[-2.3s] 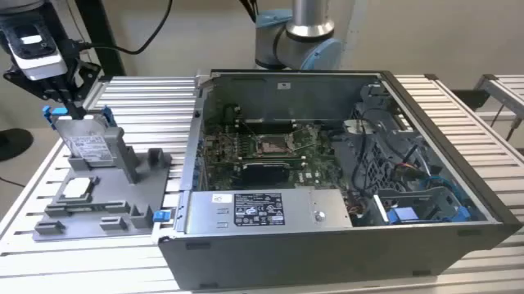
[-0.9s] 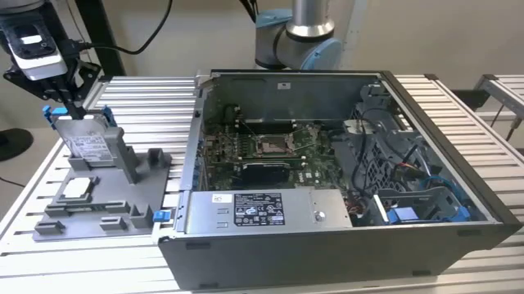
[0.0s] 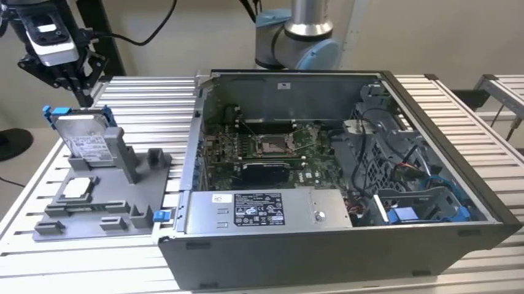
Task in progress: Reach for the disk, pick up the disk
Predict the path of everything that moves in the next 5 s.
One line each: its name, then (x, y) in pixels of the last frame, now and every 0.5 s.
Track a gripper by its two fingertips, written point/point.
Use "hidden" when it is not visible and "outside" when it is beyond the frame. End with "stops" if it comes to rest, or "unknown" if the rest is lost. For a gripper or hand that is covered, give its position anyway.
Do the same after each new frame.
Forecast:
black two-finger gripper: (84, 107)/(88, 106) (77, 105)/(83, 104) (65, 105)/(70, 105) (57, 105)/(63, 105) (52, 105)/(58, 105) stops

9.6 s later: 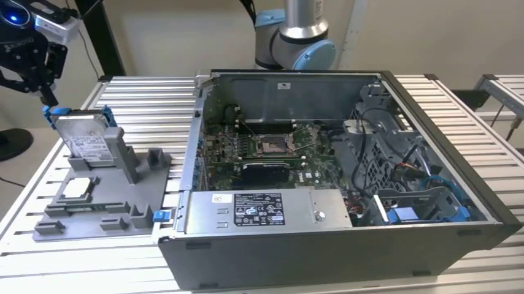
black two-finger gripper: (51, 106)/(54, 105) (52, 107)/(55, 105) (53, 107)/(56, 105) (53, 107)/(56, 105) (53, 107)/(56, 105) (54, 107)/(56, 105) (53, 108)/(57, 104) (51, 110)/(60, 102) (49, 114)/(63, 101) (49, 118)/(66, 102) (51, 122)/(68, 106)

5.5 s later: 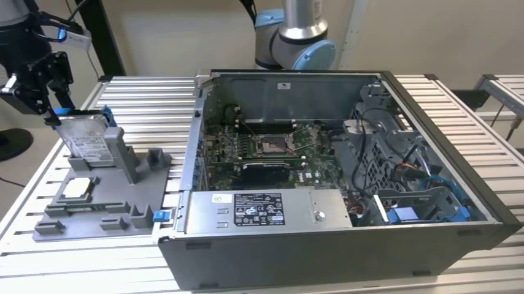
black two-finger gripper: (54, 126)/(70, 109) (57, 129)/(72, 112) (59, 132)/(74, 115) (62, 136)/(76, 118) (64, 138)/(78, 121) (67, 140)/(80, 124) (69, 142)/(80, 126) (70, 142)/(80, 129) (72, 142)/(80, 132) stops

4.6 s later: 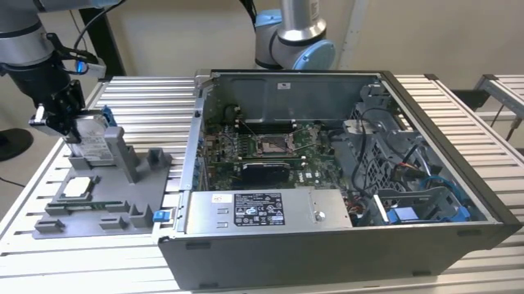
hard disk in blue caddy: (88, 137) (88, 137) (88, 137) (88, 137) (88, 137) (88, 136) (87, 134) (86, 132) (86, 130) stops
black two-finger gripper: (74, 143)/(80, 135) (74, 143)/(80, 135) (74, 143)/(80, 135) (74, 143)/(80, 135) (74, 142)/(80, 134) (73, 141)/(80, 133) (72, 139)/(78, 130) (70, 136)/(77, 128) (69, 134)/(75, 126) (67, 132)/(74, 124) (66, 129)/(72, 121)

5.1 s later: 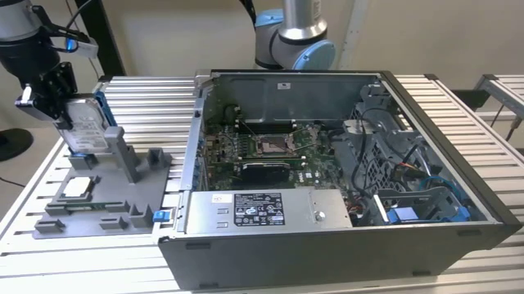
hard disk in blue caddy: (84, 126) (84, 124) (83, 123) (83, 121) (82, 120) (81, 118) (80, 117) (79, 115) (78, 113) (77, 110) (76, 109)
black two-finger gripper: (65, 129)/(72, 121) (65, 128)/(71, 119) (64, 126)/(70, 118) (63, 125)/(69, 116) (62, 123)/(68, 115) (61, 122)/(67, 114) (60, 121)/(66, 113) (59, 119)/(65, 111) (57, 117)/(64, 108) (56, 114)/(62, 106) (55, 113)/(61, 105)

